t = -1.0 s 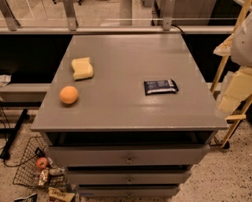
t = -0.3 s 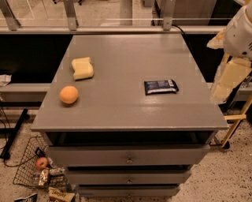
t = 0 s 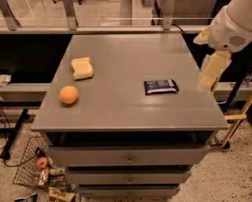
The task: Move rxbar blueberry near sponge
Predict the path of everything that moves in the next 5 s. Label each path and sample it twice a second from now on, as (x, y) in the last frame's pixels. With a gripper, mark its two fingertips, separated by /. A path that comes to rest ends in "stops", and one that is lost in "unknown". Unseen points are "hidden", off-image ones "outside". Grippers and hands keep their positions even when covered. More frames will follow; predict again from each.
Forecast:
dark blue snack bar: (161, 87) (161, 87) (161, 87) (161, 87) (161, 87) (161, 87) (161, 87) (161, 83) (165, 73) (161, 64) (157, 54)
robot gripper: (202, 90)/(194, 41) (191, 89)/(186, 47) (182, 90)/(177, 52) (174, 92)/(169, 56) (167, 94)/(160, 60) (164, 97)/(159, 70) (162, 96)/(158, 75) (162, 89)/(159, 76) (165, 79)/(164, 68) (162, 70)/(160, 58) (158, 60)/(157, 47)

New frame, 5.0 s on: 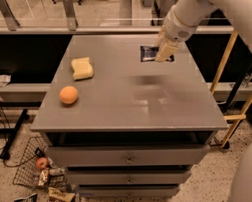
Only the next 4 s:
dark blue snack bar: (157, 54) (130, 49) (110, 55) (99, 62) (98, 62) stops
robot gripper: (158, 60)/(157, 47) (133, 55)/(130, 42) (114, 60)/(109, 48) (103, 66)/(98, 55) (102, 66)/(96, 54) (101, 66)/(95, 53) (110, 64)/(101, 44) (124, 60)/(113, 29) (137, 57)/(124, 15)

